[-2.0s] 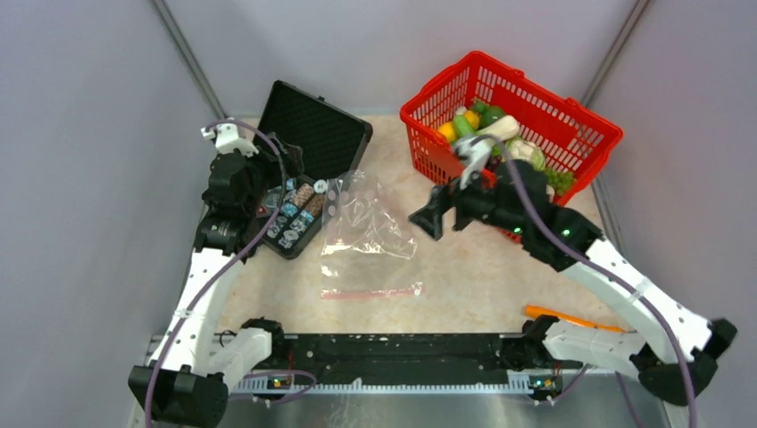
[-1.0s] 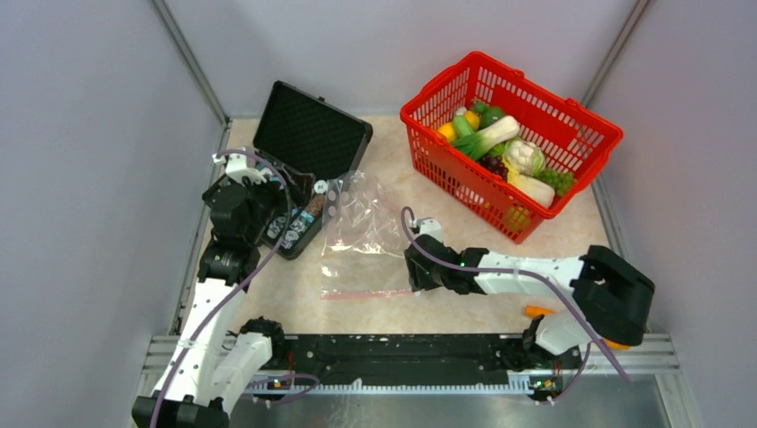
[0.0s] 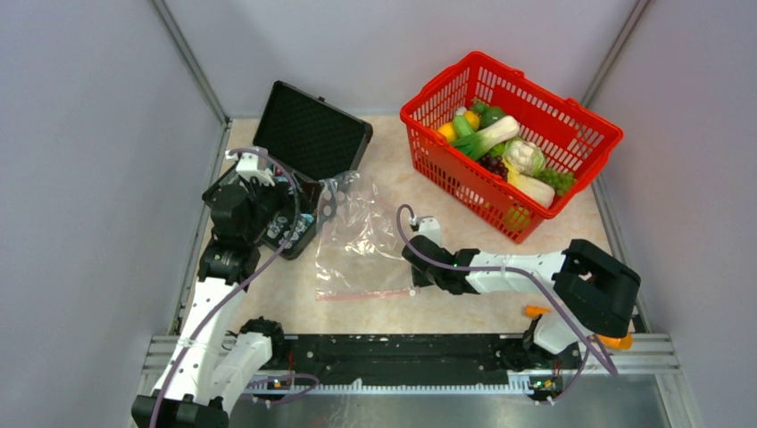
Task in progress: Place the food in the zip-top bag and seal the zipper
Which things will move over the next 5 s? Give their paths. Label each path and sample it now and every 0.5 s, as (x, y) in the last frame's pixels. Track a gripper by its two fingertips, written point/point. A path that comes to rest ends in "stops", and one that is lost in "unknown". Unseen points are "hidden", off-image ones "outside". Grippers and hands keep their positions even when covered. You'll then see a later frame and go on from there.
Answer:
clear zip-top bag with pink zipper: (362, 239) (363, 240) (363, 240) (359, 243) (355, 248) (353, 258) (351, 263) (348, 266) (347, 268) (349, 264) (350, 262)
robot's left gripper: (291, 183)/(321, 182) (334, 193)/(359, 213) (320, 201)/(351, 216) (318, 198)/(349, 213) (316, 199)/(347, 214) (315, 200)/(347, 216) (315, 200)/(347, 216) (317, 201)/(348, 217) (327, 212)/(353, 230) (356, 248)/(376, 272) (366, 278)/(385, 299)
robot's right gripper: (415, 273)/(415, 273) (415, 223)/(418, 222) (400, 252)/(422, 245) (395, 238)/(403, 235) (391, 226)/(391, 226) (389, 233)/(390, 233) (380, 233)/(394, 219) (375, 240)/(381, 231) (382, 224)/(382, 224) (385, 207)/(396, 199) (416, 208)/(432, 203)

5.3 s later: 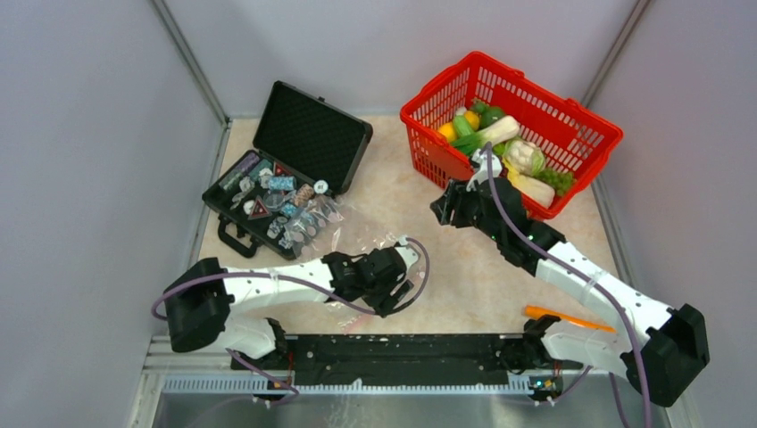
clear zip-top bag with pink zipper: (351, 260) (352, 260) (347, 261) (343, 261) (342, 261) (341, 261) (339, 259) (333, 251) stops
robot's left gripper: (371, 285)/(390, 306) (376, 294)/(391, 308) (388, 298)/(390, 300) (387, 289)/(387, 289) (377, 280)/(396, 296) (365, 302)/(382, 316) (372, 306)/(375, 308) (372, 298)/(372, 298) (366, 278)/(366, 278) (358, 271)/(361, 273) (340, 260)/(354, 261)
robot's right gripper: (432, 204)/(449, 202) (438, 207)/(455, 207) (442, 209)/(458, 210) (443, 217)/(459, 218) (439, 234)/(454, 234) (438, 236)/(453, 236) (438, 236)/(453, 236) (438, 237)/(453, 238) (422, 249)/(435, 249) (394, 268)/(407, 269) (370, 291)/(382, 295)

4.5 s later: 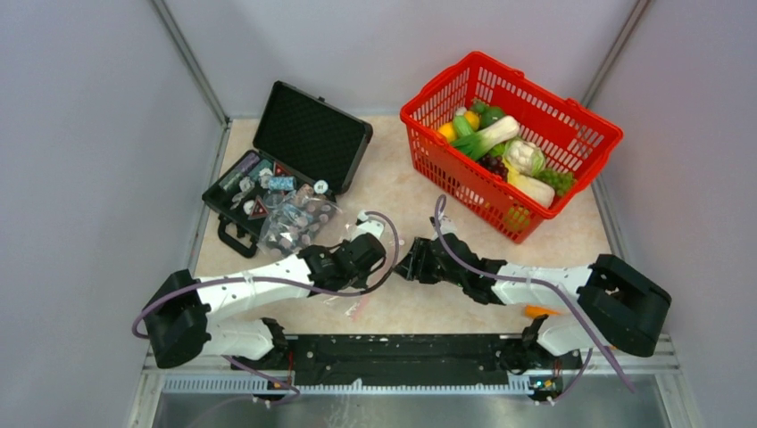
clear zip-top bag with pink zipper: (330, 248) (329, 247) (329, 246) (330, 246) (331, 246) (331, 245) (330, 244) (319, 242) (314, 242) (319, 235) (340, 229)
robot's left gripper: (357, 271)/(361, 273) (340, 260)/(354, 261) (334, 254)/(349, 255) (339, 263)/(358, 268) (361, 285)/(380, 298) (351, 273)/(379, 288) (333, 266)/(365, 274) (329, 266)/(362, 274) (328, 266)/(361, 274) (328, 267)/(361, 275) (355, 269)/(384, 292)
robot's right gripper: (394, 268)/(406, 269) (370, 291)/(382, 296) (359, 279)/(368, 285) (360, 266)/(362, 267) (383, 249)/(385, 249) (397, 250)/(408, 253) (382, 266)/(392, 269) (374, 263)/(377, 264) (362, 262)/(370, 264) (364, 257)/(364, 257) (385, 230)/(386, 230)

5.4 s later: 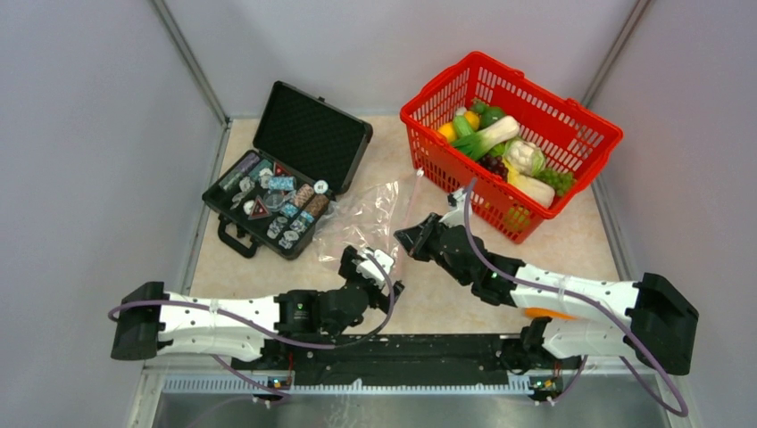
clear zip-top bag with pink zipper: (365, 228) (365, 232) (360, 241) (354, 248) (361, 257) (365, 264) (363, 267) stops
robot's left gripper: (370, 257)/(400, 280) (375, 257)/(388, 264) (383, 257)/(383, 257) (379, 253)/(379, 253) (382, 270)/(382, 270) (378, 285)/(378, 285) (379, 287)/(379, 287) (378, 284)/(378, 284) stops
robot's right gripper: (397, 231)/(397, 232) (394, 233)/(394, 233) (391, 229)/(399, 230) (411, 228)/(418, 229) (417, 230)/(423, 232) (427, 228)/(433, 231) (427, 229)/(431, 232) (423, 230)/(427, 233) stops

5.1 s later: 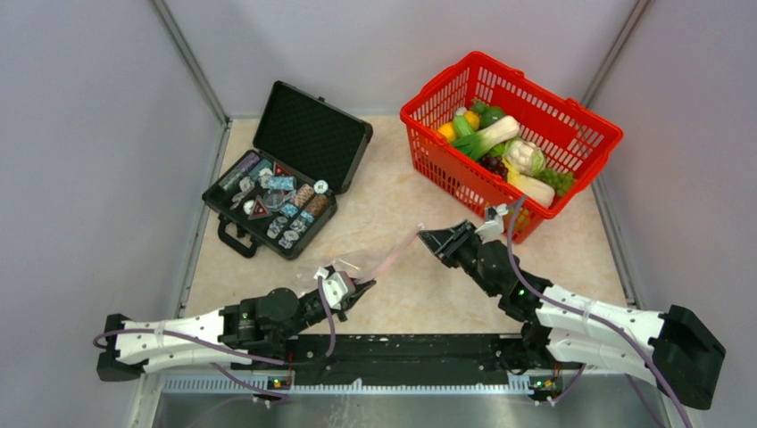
clear zip-top bag with pink zipper: (358, 266) (359, 267) (361, 268) (359, 274) (356, 277) (353, 282) (349, 288) (349, 293) (350, 300) stops
robot's left gripper: (376, 281)/(376, 281) (376, 282)/(376, 282) (380, 285)/(380, 285) (381, 287)/(381, 287) (385, 291)/(385, 291) (382, 293)/(382, 293) (384, 297)/(384, 297) (384, 299)/(384, 299) (388, 308)/(388, 308) (387, 309)/(387, 309) (382, 298)/(382, 298)
robot's right gripper: (420, 231)/(424, 234) (417, 233)/(420, 235) (411, 232)/(415, 235) (403, 233)/(406, 236) (397, 233)/(401, 236) (394, 236)/(397, 239) (388, 244)/(392, 247) (388, 245)/(391, 247) (384, 247)/(387, 248) (381, 253)/(383, 254) (381, 243)/(384, 245)

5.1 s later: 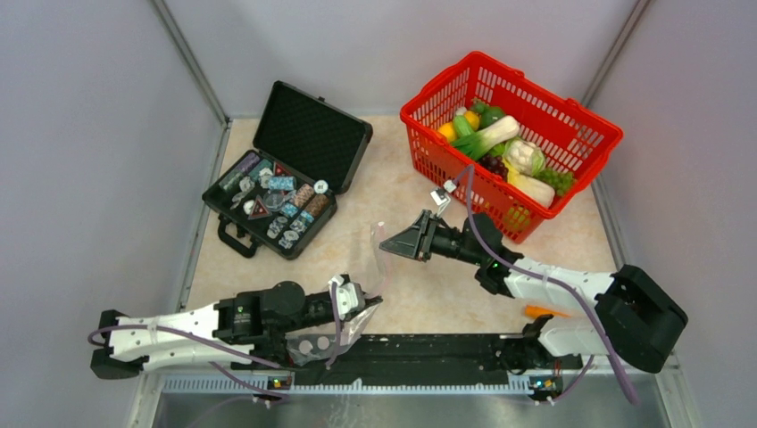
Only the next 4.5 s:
clear zip-top bag with pink zipper: (345, 304) (352, 296) (358, 289) (366, 283) (372, 278) (368, 279) (364, 280) (369, 288) (374, 294) (383, 296)
robot's left gripper: (382, 300)/(382, 300) (385, 304)/(385, 304) (375, 280)/(388, 319) (343, 245)/(374, 268) (347, 229)/(373, 229) (373, 240)/(395, 240) (379, 241)/(389, 241) (378, 244)/(388, 243) (371, 266)/(382, 265) (383, 271)/(396, 271)
robot's right gripper: (380, 243)/(383, 245) (377, 245)/(378, 246) (388, 244)/(388, 244) (406, 244)/(407, 244) (401, 257)/(402, 257) (398, 248)/(398, 247) (396, 250)/(396, 249) (393, 258)/(393, 258) (400, 283)/(400, 282) (408, 283)/(409, 283)

